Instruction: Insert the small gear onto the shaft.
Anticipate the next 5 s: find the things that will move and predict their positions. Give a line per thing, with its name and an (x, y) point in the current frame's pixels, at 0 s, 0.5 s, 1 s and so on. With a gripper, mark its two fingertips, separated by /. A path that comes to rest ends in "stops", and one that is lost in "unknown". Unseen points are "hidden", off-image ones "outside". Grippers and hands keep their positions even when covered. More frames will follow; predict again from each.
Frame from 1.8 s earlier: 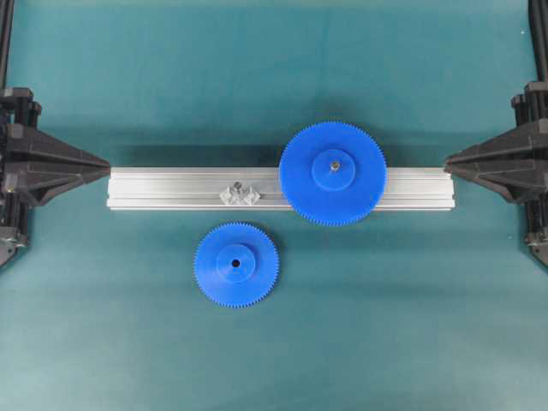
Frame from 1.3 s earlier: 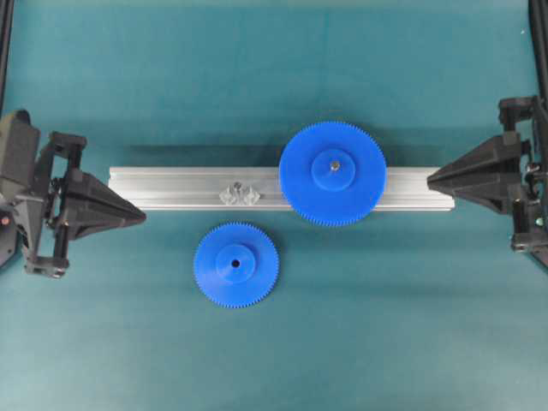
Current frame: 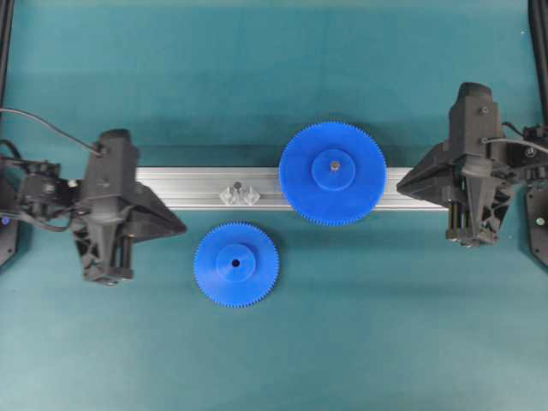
robot's left gripper: (185, 227)/(185, 233) (214, 231)/(211, 267) (226, 228)/(222, 285) (244, 241)/(241, 296) (242, 243)/(240, 296) (244, 244)/(241, 297) (236, 244)/(232, 297) (231, 241)/(226, 295) (230, 227)/(228, 280) (230, 226)/(227, 279) (241, 227)/(238, 280)
robot's right gripper: (399, 197)/(399, 183) (401, 190)/(402, 176) (401, 187)/(402, 173) (401, 187)/(402, 173) (404, 188)/(406, 174) stops

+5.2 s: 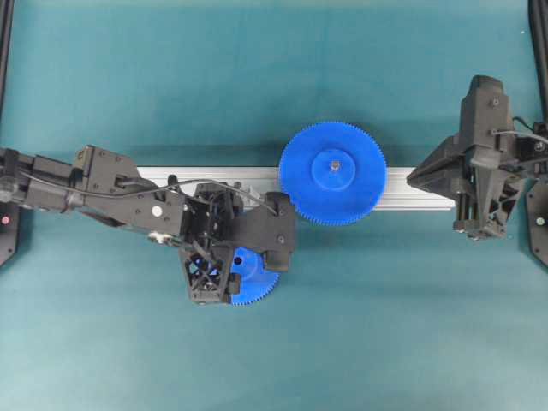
small blue gear: (238, 263) (238, 263) (237, 263) (236, 263) (234, 261) (231, 254) (226, 230) (230, 195) (241, 180) (246, 182) (235, 185)
robot's left gripper: (242, 228)/(240, 281) (244, 232)/(241, 285) (250, 233)/(247, 287) (251, 234)/(250, 286) (240, 239)/(239, 281) (245, 230)/(244, 275) (233, 198)/(231, 247) (242, 163)/(239, 210) (252, 156)/(249, 201) (253, 157)/(251, 202) (239, 156)/(237, 201)

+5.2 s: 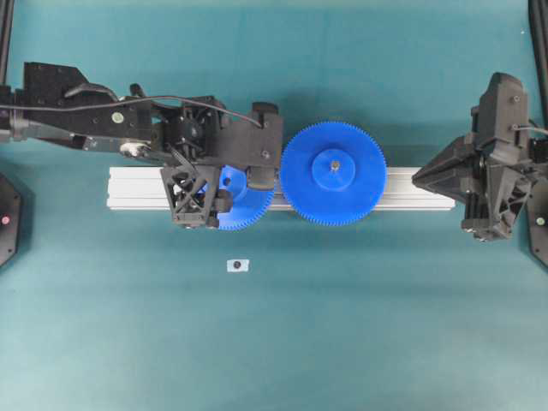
robot's left gripper: (239, 156)/(236, 201) (254, 155)/(252, 200) (257, 155)/(255, 200) (259, 156)/(257, 201) (258, 156)/(255, 201) (254, 156)/(252, 201) (245, 153)/(243, 205) (250, 144)/(249, 197) (231, 154)/(229, 206) (232, 154)/(230, 206) (232, 163)/(231, 212)

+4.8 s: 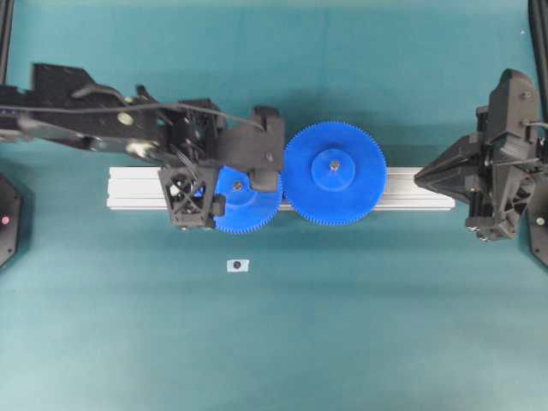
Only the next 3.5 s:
robot's left gripper: (230, 156)/(228, 207) (240, 163)/(240, 212) (268, 161)/(271, 212) (278, 156)/(281, 208) (263, 122)/(267, 183) (183, 132)/(182, 196) (141, 144)/(140, 205) (131, 151)/(131, 211)
robot's right gripper: (416, 188)/(418, 175) (421, 188)/(423, 175) (423, 188)/(424, 175) (424, 188)/(425, 175) (429, 186)/(430, 174) (444, 183)/(445, 170) (452, 182)/(454, 169) (459, 180)/(460, 167)

